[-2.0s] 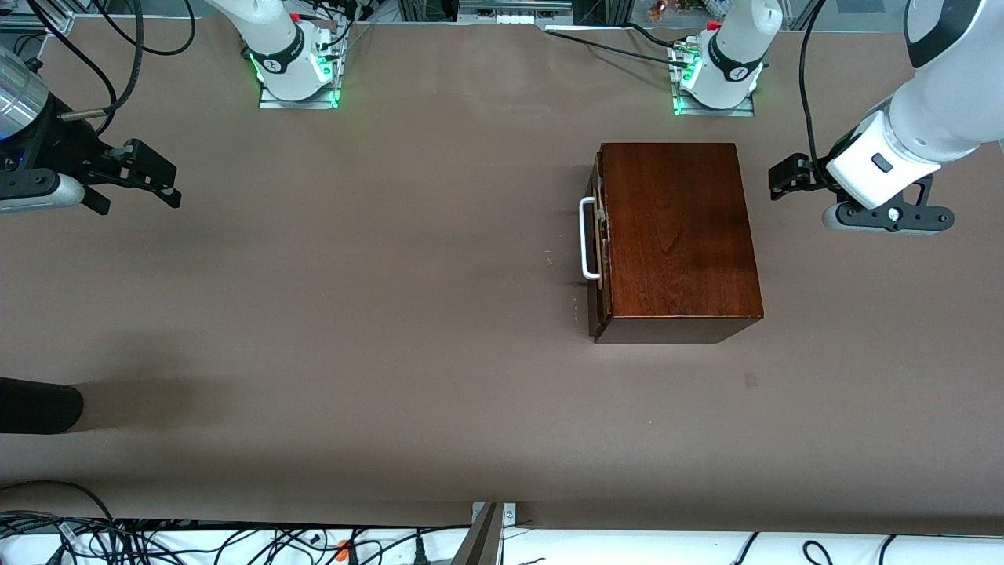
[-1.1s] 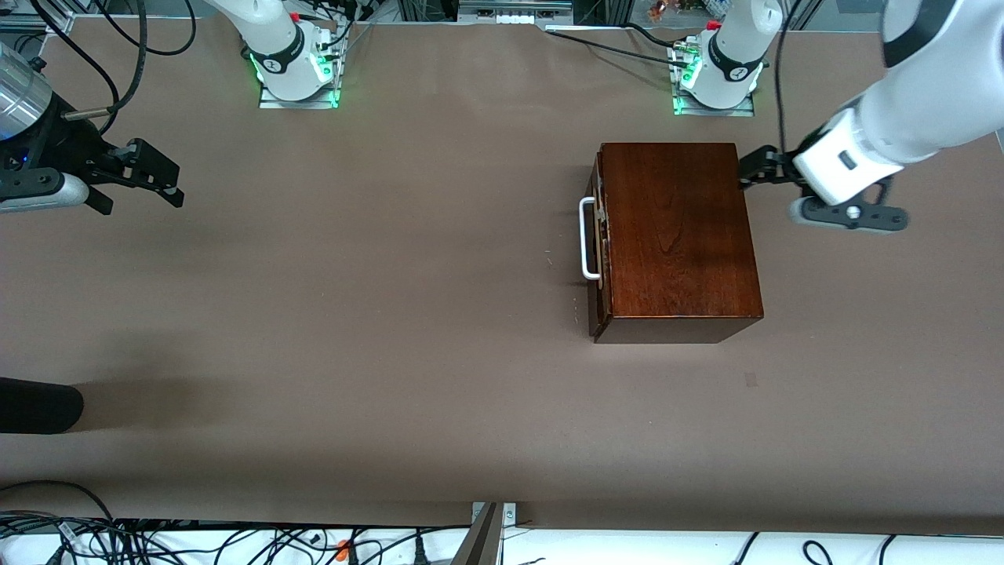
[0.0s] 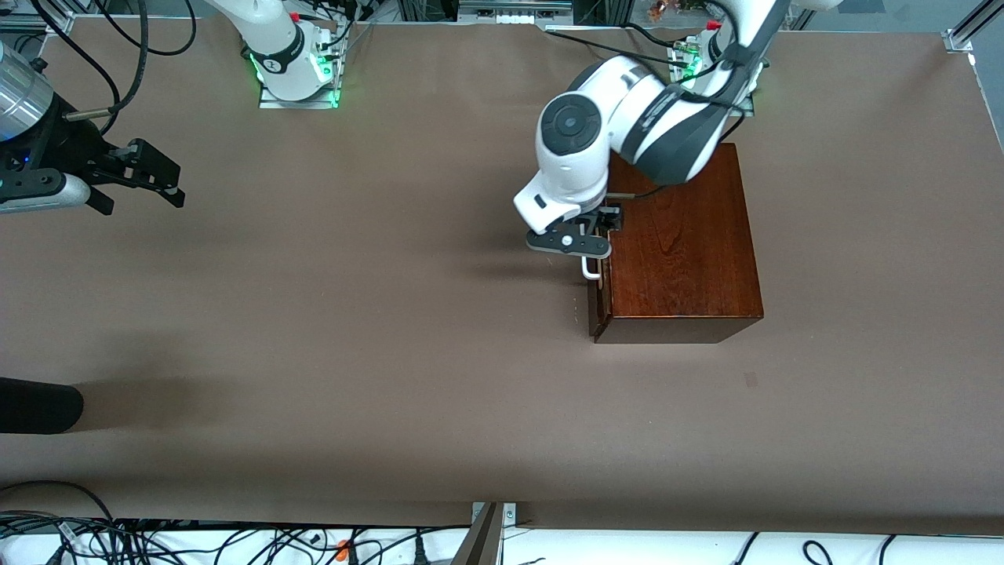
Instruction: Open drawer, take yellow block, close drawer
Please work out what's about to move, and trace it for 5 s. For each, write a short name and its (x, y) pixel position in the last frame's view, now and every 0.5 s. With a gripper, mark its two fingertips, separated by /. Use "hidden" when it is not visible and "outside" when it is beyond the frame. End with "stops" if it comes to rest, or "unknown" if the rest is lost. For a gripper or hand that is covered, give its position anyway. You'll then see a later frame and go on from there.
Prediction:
wooden drawer with white handle: (662, 239) (662, 239) (661, 239) (659, 239) (647, 239) (632, 239) (621, 239) (610, 239) stops
yellow block: hidden hidden hidden hidden hidden (592, 231) (581, 231) (570, 231) stops
robot's left gripper: (554, 223)/(602, 230) (550, 234)/(594, 237) (549, 238)/(592, 241) (545, 240)/(587, 241) (520, 241)/(563, 241) (507, 243)/(549, 242) (495, 243)/(538, 242) (481, 240)/(525, 240) (500, 217)/(549, 218) (646, 195)/(707, 200) (776, 194)/(843, 199)
robot's right gripper: (114, 209)/(179, 203) (114, 209)/(179, 203) (114, 209)/(179, 203) (113, 209)/(179, 203) (113, 209)/(179, 203) (109, 209)/(175, 203) (109, 209)/(174, 204) (108, 209)/(174, 204) (109, 209)/(174, 204) (121, 210)/(187, 202) (203, 227)/(264, 213)

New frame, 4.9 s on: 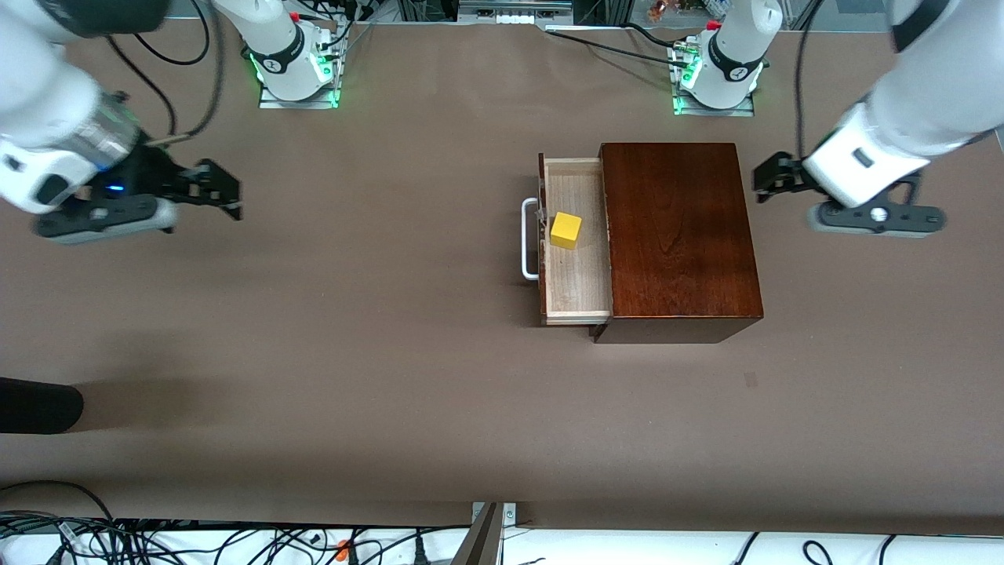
yellow block: (565, 231) (565, 231) (565, 231) (565, 231) (565, 231) (565, 231) (565, 231) (565, 224) (565, 216) (565, 209) (462, 233)
robot's left gripper: (761, 196)/(826, 200) (795, 203)/(860, 205) (790, 190)/(854, 192) (790, 189)/(854, 195) (783, 186)/(848, 193) (779, 184)/(844, 192) (777, 182)/(842, 190) (773, 180)/(838, 189) (771, 177)/(836, 187) (771, 177)/(836, 186) (729, 156)/(787, 178)
robot's right gripper: (173, 227)/(236, 216) (365, 218)/(415, 190) (522, 199)/(554, 164) (552, 211)/(573, 176) (564, 224)/(578, 189) (563, 242)/(575, 207) (562, 246)/(574, 212) (566, 242)/(573, 222) (569, 240)/(577, 219) (563, 220)/(576, 198) (433, 269)/(460, 247)

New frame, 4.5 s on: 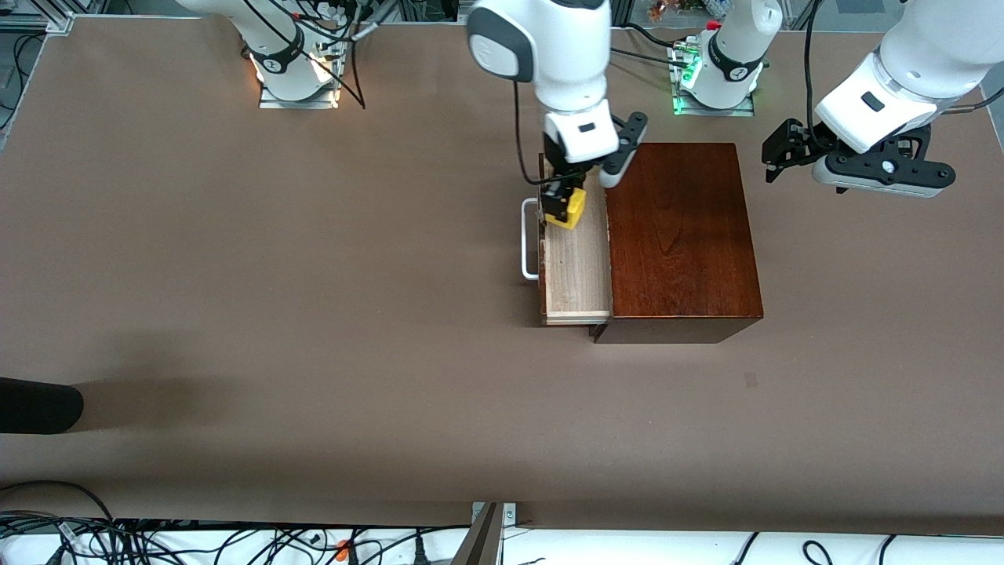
wooden drawer with white handle: (604, 239) (604, 239) (604, 239) (604, 239) (604, 239) (605, 239) (636, 239) (650, 239) (660, 239) stops
yellow block: (565, 209) (459, 234) (353, 259) (247, 284) (255, 286) (267, 284) stops
robot's left gripper: (771, 177)/(836, 186) (726, 155)/(784, 178) (606, 159)/(638, 202) (508, 191)/(517, 237) (502, 197)/(501, 238) (518, 208)/(516, 248) (547, 210)/(546, 252) (573, 218)/(571, 261) (571, 216)/(572, 260) (603, 169)/(635, 212) (716, 192)/(776, 218)
robot's right gripper: (561, 220)/(574, 198) (427, 271)/(455, 250) (285, 302)/(318, 285) (225, 291)/(256, 281) (237, 291)/(264, 285) (251, 288)/(276, 285) (257, 289)/(281, 288) (248, 295)/(281, 294) (209, 281)/(257, 278) (151, 225)/(210, 217) (128, 205)/(190, 196)

